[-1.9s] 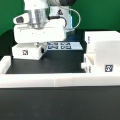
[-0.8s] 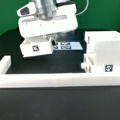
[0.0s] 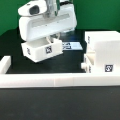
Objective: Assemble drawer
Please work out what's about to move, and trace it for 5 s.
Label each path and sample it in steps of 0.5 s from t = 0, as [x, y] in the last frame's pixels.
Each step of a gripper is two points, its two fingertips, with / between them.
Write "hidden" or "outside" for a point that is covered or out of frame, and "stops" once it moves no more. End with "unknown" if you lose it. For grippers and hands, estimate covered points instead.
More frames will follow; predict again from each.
white drawer with knob: [42, 48] [44, 49] [50, 48] [56, 49] [64, 52] [70, 54] [71, 53] [72, 53] [75, 53] [77, 53] [80, 53]
gripper: [52, 47]/[53, 47] [51, 47]/[52, 47] [51, 48]/[51, 47] [50, 48]/[50, 48] [55, 51]/[55, 51] [61, 53]/[61, 53] [64, 53]/[64, 52] [64, 53]/[64, 52] [66, 52]/[66, 51] [69, 52]/[68, 51] [70, 52]/[70, 51]

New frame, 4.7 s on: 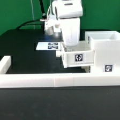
white drawer with knob: [77, 53] [82, 53] [85, 53] [85, 53] [85, 53] [85, 53] [85, 53] [85, 53] [87, 53] [88, 53] [88, 53]
gripper: [69, 52]/[68, 52] [72, 52]/[71, 51] [75, 52]/[75, 52] [76, 54]/[74, 50] [78, 47]/[73, 41] [60, 38]/[57, 33] [49, 53]/[47, 46] [63, 59]/[59, 51] [68, 59]/[64, 51] [69, 59]/[65, 52] [71, 59]/[67, 51]

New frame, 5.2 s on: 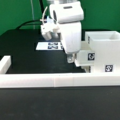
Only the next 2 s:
white drawer with knob: [89, 53] [97, 53] [103, 53] stops
gripper: [70, 60]/[66, 52] [79, 60]/[75, 52] [85, 60]/[81, 51] [77, 60]/[73, 51] [47, 50]/[47, 44]

